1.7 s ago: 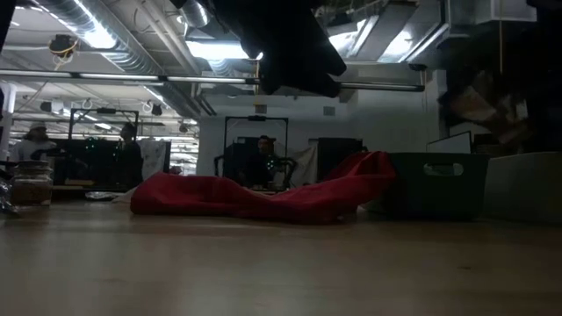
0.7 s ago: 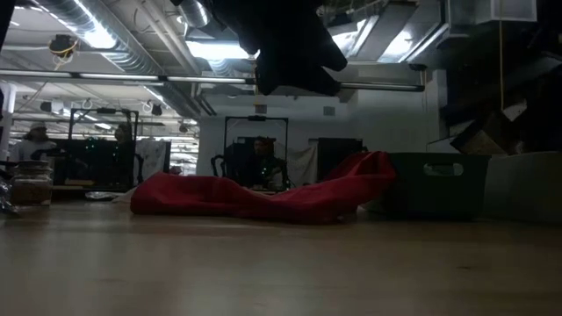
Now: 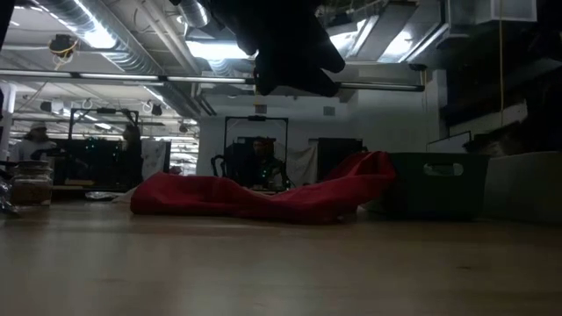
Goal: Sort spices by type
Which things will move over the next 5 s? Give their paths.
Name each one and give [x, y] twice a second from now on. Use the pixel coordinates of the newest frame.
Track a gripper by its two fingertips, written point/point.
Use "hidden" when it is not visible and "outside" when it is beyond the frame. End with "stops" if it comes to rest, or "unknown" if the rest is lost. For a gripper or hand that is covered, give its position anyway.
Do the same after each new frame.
robot's left gripper: [334, 91]/[340, 70] [296, 62]/[299, 38] [223, 83]/[231, 73] [226, 93]/[235, 86] [203, 110]/[213, 107] [164, 143]/[169, 146] [149, 155]/[159, 161] [131, 174]/[142, 180] [125, 187]/[136, 194] [124, 188]/[137, 194] [133, 187]/[149, 192]
robot's right gripper: [519, 141]/[520, 141] [522, 139]/[521, 138] [521, 133]/[521, 135] [502, 104]/[502, 108] [500, 65]/[499, 73] [503, 40]/[499, 51] [497, 46]/[495, 56] [469, 68]/[468, 75] [438, 61]/[436, 68] [424, 64]/[422, 70] [419, 60]/[417, 66]

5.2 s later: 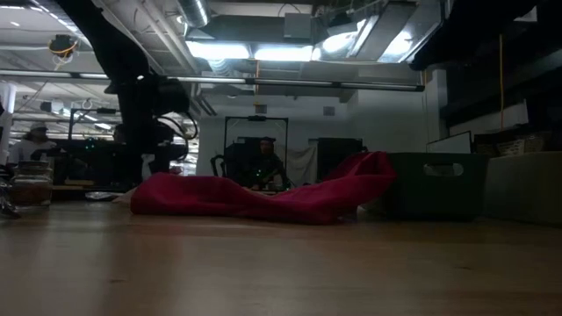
plastic bag of red spice: [107, 195] [107, 195] [109, 194] [130, 186] [207, 170] [277, 97] [294, 39] [294, 15] [294, 13] [285, 4] hidden
robot's left gripper: [141, 186]/[159, 189] [133, 193]/[153, 196] [133, 195]/[146, 199] [151, 200]/[152, 200] [225, 164]/[225, 163] [285, 81]/[286, 81] [298, 7]/[298, 7] outside outside outside outside
robot's right gripper: [419, 60]/[417, 66] [421, 60]/[418, 66] [422, 59]/[419, 66] [423, 59]/[420, 66] [424, 68]/[420, 74] [390, 72]/[388, 78] [362, 42]/[360, 51] [357, 31]/[354, 39] [334, 31]/[328, 37] [317, 29]/[311, 33] outside

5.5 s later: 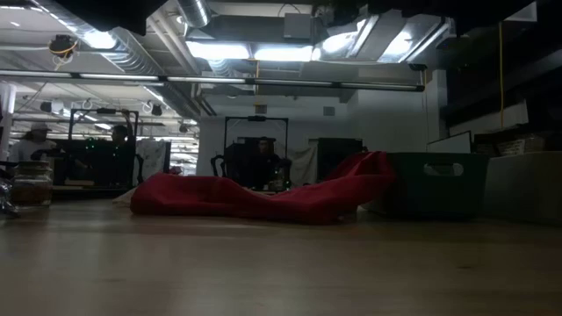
plastic bag of red spice: hidden hidden hidden hidden hidden hidden hidden hidden [311, 4] [343, 16] [424, 49]
robot's left gripper: outside outside outside outside outside outside outside outside outside outside [304, 19]/outside
robot's right gripper: outside outside outside/[288, 3] outside [305, 18]/[292, 38] outside outside outside outside outside [448, 46]/[445, 50]

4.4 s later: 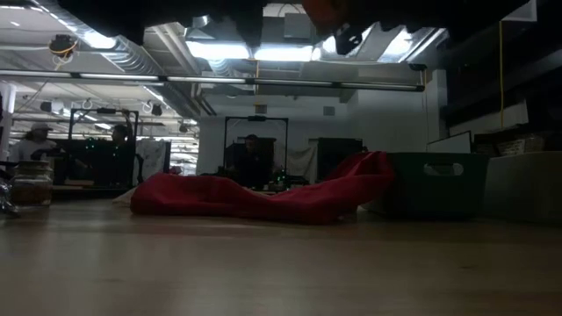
plastic bag of red spice: [328, 9] [405, 43] [483, 72] [488, 96] [470, 108] [478, 125] hidden hidden hidden hidden hidden
robot's left gripper: outside [305, 13]/outside [303, 23]/[296, 4] [301, 31]/[294, 12] [300, 36]/[292, 18] [299, 37]/[292, 19] [298, 40]/[291, 22] [298, 40]/[291, 22] [298, 40]/[291, 22] [296, 27]/[289, 7] [240, 63]/[240, 47]
robot's right gripper: outside [423, 46]/[419, 51] [506, 69]/[504, 71] [509, 87]/[509, 89] [483, 102]/[483, 102] [486, 116]/[486, 116] [555, 151]/[552, 150] [558, 163]/[555, 162] [560, 164]/[553, 161] [552, 148]/[543, 146] [488, 118]/[486, 117]

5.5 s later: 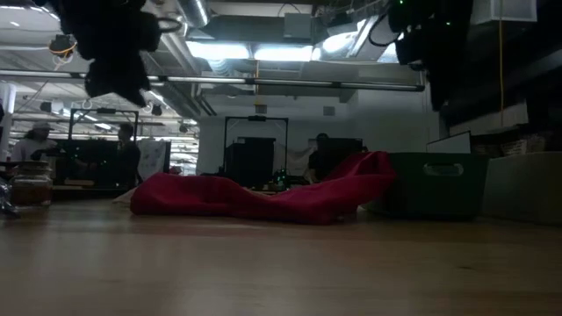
glass jar of brown spice: [32, 184] [32, 184] [32, 184] [33, 185] [33, 186] [35, 186] [36, 187] [51, 181] [166, 119] [316, 69] [371, 125]
robot's left gripper: [146, 105]/[150, 92] [65, 130]/[68, 122] [29, 144]/[37, 142] [25, 155]/[31, 157] [29, 160]/[31, 162] [38, 162]/[38, 164] [28, 170]/[33, 173] [31, 187]/[37, 190] [168, 130]/[177, 116] [316, 76]/[325, 61] [381, 128]/[393, 118]
robot's right gripper: [437, 106]/[439, 113] [396, 92]/[399, 102] [395, 92]/[398, 102] [395, 92]/[398, 102] [395, 92]/[398, 102] [395, 92]/[398, 102] [395, 92]/[398, 102] [396, 92]/[399, 102] [396, 92]/[398, 102] [395, 89]/[397, 100] [402, 89]/[402, 101]

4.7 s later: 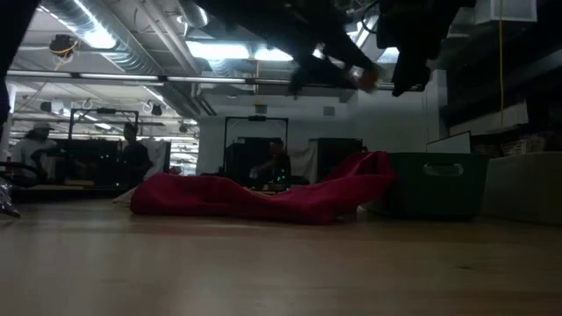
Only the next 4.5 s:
glass jar of brown spice: [361, 76] [378, 158] hidden hidden hidden hidden hidden hidden hidden hidden
robot's left gripper: [357, 83]/[367, 69] [381, 153]/[393, 146] [377, 160]/[389, 153] [376, 160]/[389, 153] [377, 161]/[389, 154] [377, 161]/[388, 156] [378, 160]/[388, 156] [377, 159]/[388, 156] [376, 161]/[387, 158] [379, 166]/[389, 164]
robot's right gripper: [396, 85]/[397, 97] [402, 89]/[402, 101] [406, 90]/[405, 102] [411, 126]/[406, 131] [399, 151]/[400, 151] [399, 159]/[402, 158] [399, 158]/[403, 159] [398, 158]/[403, 158] [400, 176]/[404, 174] [405, 176]/[409, 173]

